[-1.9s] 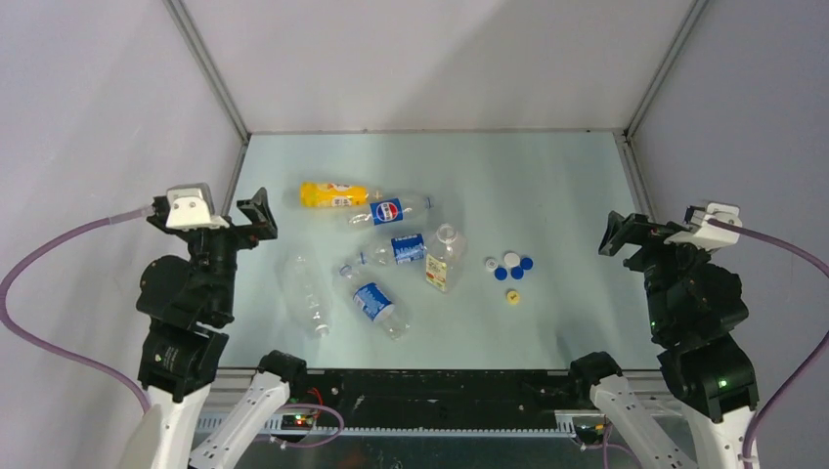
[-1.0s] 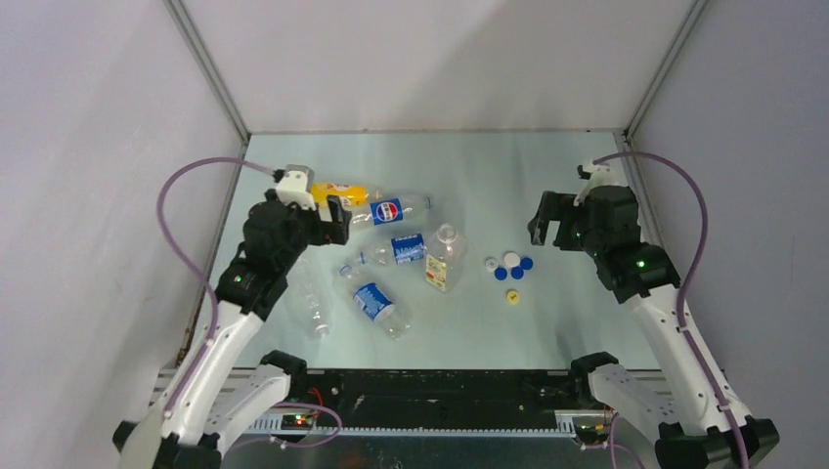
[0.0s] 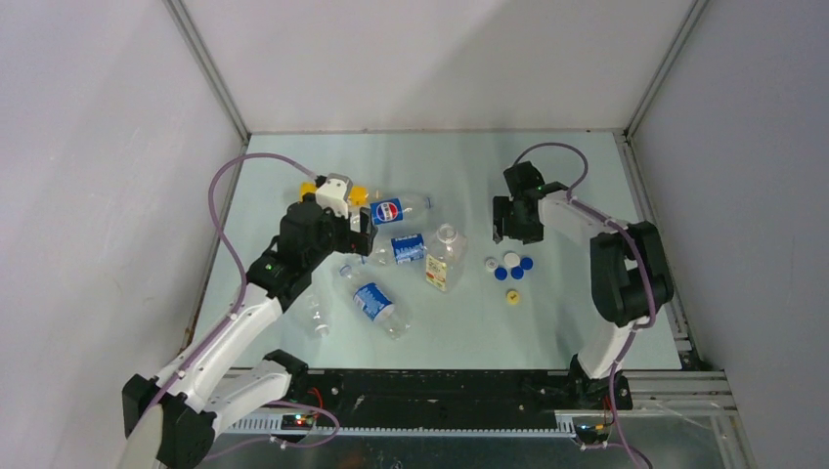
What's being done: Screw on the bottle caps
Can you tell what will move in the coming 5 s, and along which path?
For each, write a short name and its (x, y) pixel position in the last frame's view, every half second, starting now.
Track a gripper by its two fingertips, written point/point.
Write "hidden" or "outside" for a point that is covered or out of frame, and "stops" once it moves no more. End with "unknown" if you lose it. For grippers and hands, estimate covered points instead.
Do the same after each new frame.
large white cap: (510, 259) (510, 259) (510, 259) (511, 259) (512, 258) (513, 258) (517, 236) hidden hidden hidden hidden
robot's left gripper: (340, 218)/(376, 228) (341, 216)/(377, 226) (342, 216)/(378, 227) (344, 216)/(379, 227) (348, 216)/(383, 228) (355, 224)/(388, 238) (390, 246)/(418, 270) (418, 264)/(449, 286) (430, 257)/(463, 275) (435, 251)/(467, 269) (442, 247)/(470, 270)
robot's right gripper: (499, 240)/(524, 241) (501, 252)/(522, 253) (502, 261)/(523, 261) (502, 261)/(522, 261) (503, 259)/(520, 259) (506, 255)/(520, 255) (510, 227)/(525, 224) (516, 228)/(531, 224) (518, 233)/(533, 228) (516, 236)/(531, 231) (512, 239)/(526, 233)

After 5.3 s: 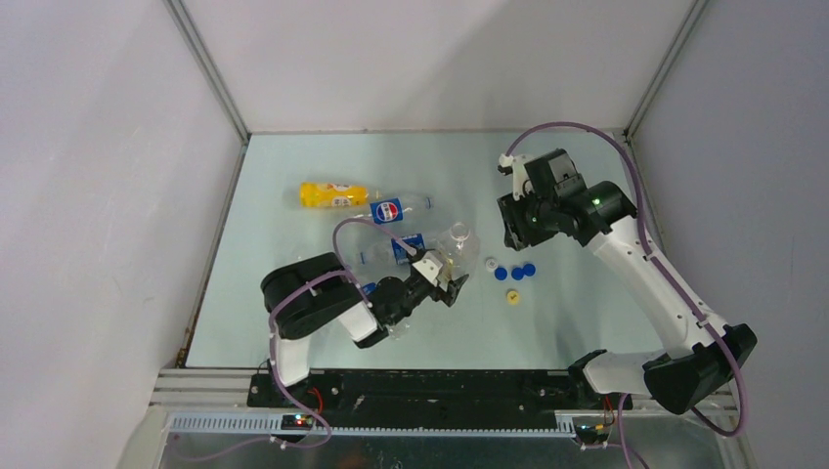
clear juice bottle with yellow label: (453, 255) (455, 255) (459, 254) (463, 262) (444, 285) (440, 284) (437, 283) (435, 282) (434, 287) (433, 283) (432, 278)
large white cap: hidden hidden hidden hidden (499, 262) (483, 275) (471, 275) (469, 275) (466, 281) (465, 278) (464, 274)
robot's left gripper: (441, 248)/(468, 272) (448, 247)/(472, 271) (450, 247)/(471, 269) (449, 261)/(462, 290) (420, 274)/(425, 307) (416, 269)/(420, 303) (416, 269)/(420, 304) (417, 270)/(417, 305) (414, 271)/(412, 307) (411, 271)/(409, 306) (405, 263)/(405, 298)
robot's right gripper: (509, 241)/(523, 235) (504, 244)/(518, 237) (502, 242)/(515, 234) (508, 243)/(521, 233) (495, 265)/(502, 250) (478, 282)/(480, 264) (473, 282)/(473, 264) (473, 283)/(472, 264) (471, 289)/(469, 270) (470, 288)/(468, 269) (466, 280)/(467, 263)

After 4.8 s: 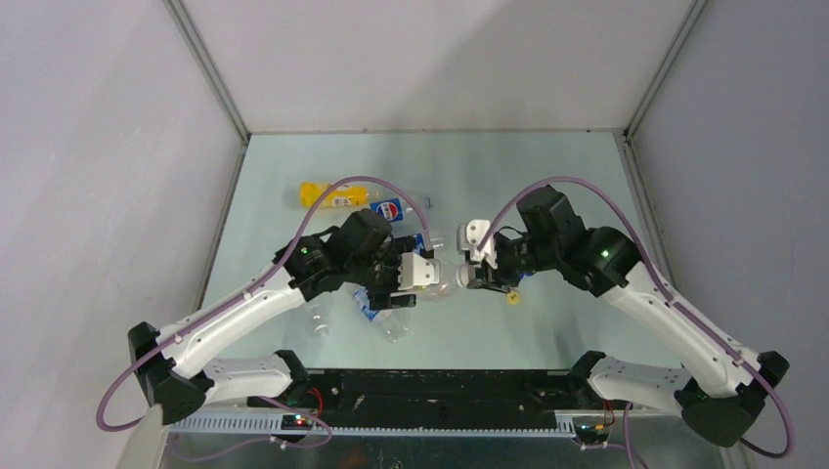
clear juice bottle with yellow label: (433, 280) (431, 275) (431, 273) (436, 268) (445, 261) (446, 257) (452, 260) (452, 267) (452, 268) (452, 267) (449, 259)
large white cap: (464, 276) (464, 270) (465, 267) (471, 260) (476, 249) (477, 246) (478, 238) (480, 240) stops
robot's left gripper: (407, 266)/(407, 301) (406, 260)/(408, 295) (410, 256)/(413, 291) (415, 254)/(421, 288) (423, 242)/(431, 276) (428, 247)/(436, 280) (439, 253)/(442, 285) (443, 259)/(443, 291) (442, 261)/(442, 293) (441, 263)/(441, 294) (428, 246)/(437, 280)
robot's right gripper: (467, 283)/(467, 265) (466, 277)/(469, 262) (466, 270)/(472, 260) (464, 260)/(475, 259) (460, 242)/(477, 245) (463, 223)/(490, 217) (489, 246)/(506, 210) (487, 254)/(494, 220) (480, 254)/(484, 226) (477, 249)/(480, 231) (471, 235)/(480, 226)

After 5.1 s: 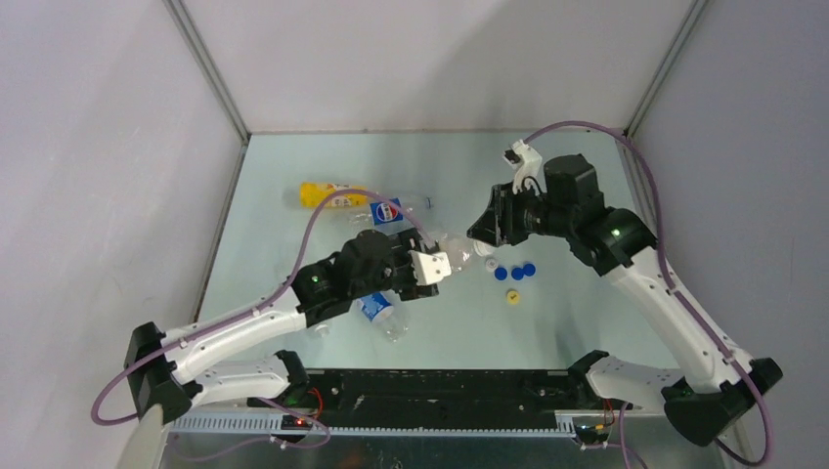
clear juice bottle with yellow label: (448, 257) (450, 254) (442, 260) (444, 280) (444, 284) (439, 282) (436, 268) (439, 252) (435, 245) stops
large white cap: (483, 246) (484, 246) (475, 249) (479, 271) (478, 274) (473, 274) (467, 261) (468, 238) (461, 225) (456, 217) (461, 217)
robot's left gripper: (426, 242)/(435, 276) (418, 231)/(429, 265) (421, 249)/(422, 285) (423, 265)/(419, 300) (425, 267)/(420, 302) (419, 268)/(417, 305) (420, 250)/(427, 286) (427, 239)/(440, 273) (423, 237)/(439, 268) (421, 234)/(439, 264) (428, 237)/(444, 269)
robot's right gripper: (469, 232)/(479, 228) (479, 226)/(500, 217) (496, 273)/(504, 234) (486, 284)/(483, 249) (481, 285)/(477, 264) (471, 287)/(469, 267) (466, 276)/(473, 252) (458, 256)/(478, 234) (458, 237)/(465, 231) (464, 226)/(464, 225) (444, 227)/(465, 209)

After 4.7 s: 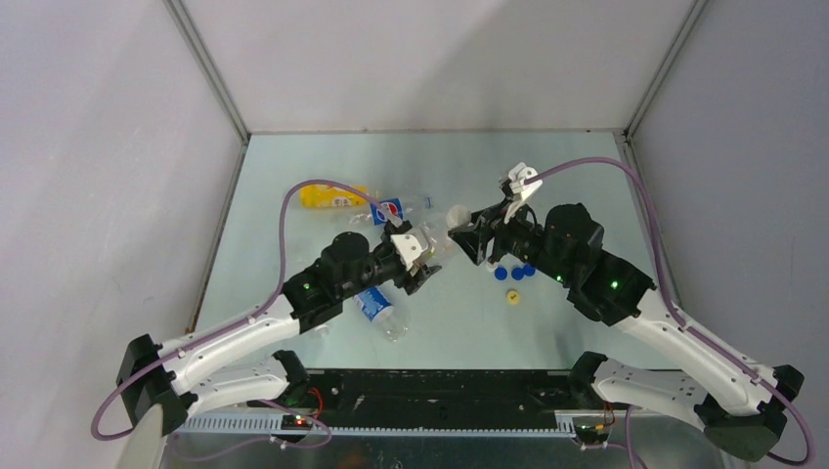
clear juice bottle with yellow label: (434, 242) (438, 242) (483, 231) (544, 216) (587, 205) stops
large white cap: (459, 218) (463, 217) hidden hidden hidden hidden hidden hidden hidden (607, 174) (607, 174)
robot's left gripper: (424, 235)/(441, 266) (428, 238)/(445, 270) (405, 221)/(432, 252) (323, 218)/(364, 227) (322, 227)/(362, 236) (328, 230)/(367, 239) (330, 244)/(368, 249) (331, 255)/(368, 255) (328, 274)/(364, 267) (331, 281)/(366, 269) (334, 283)/(368, 270)
robot's right gripper: (450, 229)/(468, 215) (445, 220)/(457, 209) (467, 204)/(482, 194) (573, 162)/(592, 161) (601, 163)/(618, 165) (599, 167)/(616, 168) (599, 169)/(616, 170) (597, 169)/(629, 173) (583, 173)/(620, 173) (511, 238)/(540, 230) (500, 265)/(518, 260)

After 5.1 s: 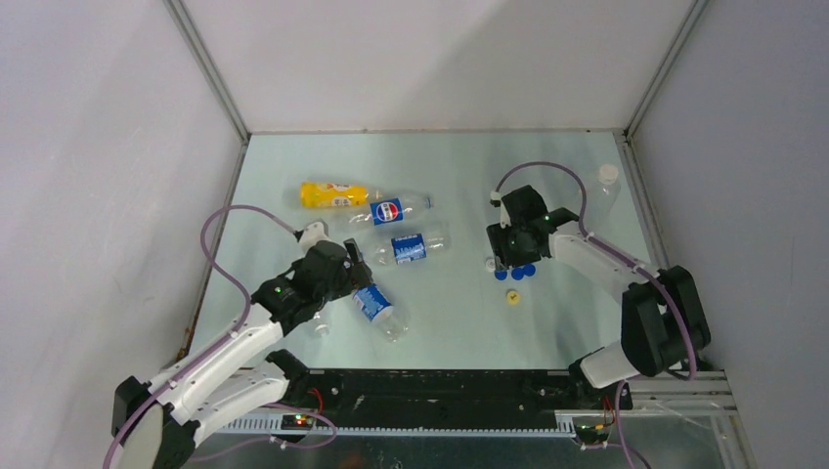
water bottle with blue label: (374, 303) (374, 303) (374, 303) (374, 303) (374, 303) (374, 304) (373, 307) (369, 305) (371, 275) (389, 268) (407, 276)
blue cap: (500, 273) (500, 273) (500, 273) (498, 276) (491, 273) hidden hidden hidden (484, 263) (482, 262) (473, 264)
robot's left gripper: (334, 284)/(368, 271) (335, 285)/(368, 272) (336, 284)/(369, 272) (336, 286)/(370, 273) (340, 299)/(372, 284) (352, 305)/(383, 290) (354, 308)/(382, 295) (355, 300)/(373, 293) (358, 256)/(375, 260) (397, 259)/(405, 277) (414, 274)/(415, 294)
robot's right gripper: (498, 267)/(515, 263) (494, 274)/(508, 270) (494, 275)/(507, 271) (495, 274)/(504, 271) (486, 271)/(495, 267) (482, 274)/(491, 270) (482, 276)/(490, 271) (484, 274)/(492, 268) (483, 266)/(490, 257) (479, 269)/(483, 257) (471, 272)/(470, 258)

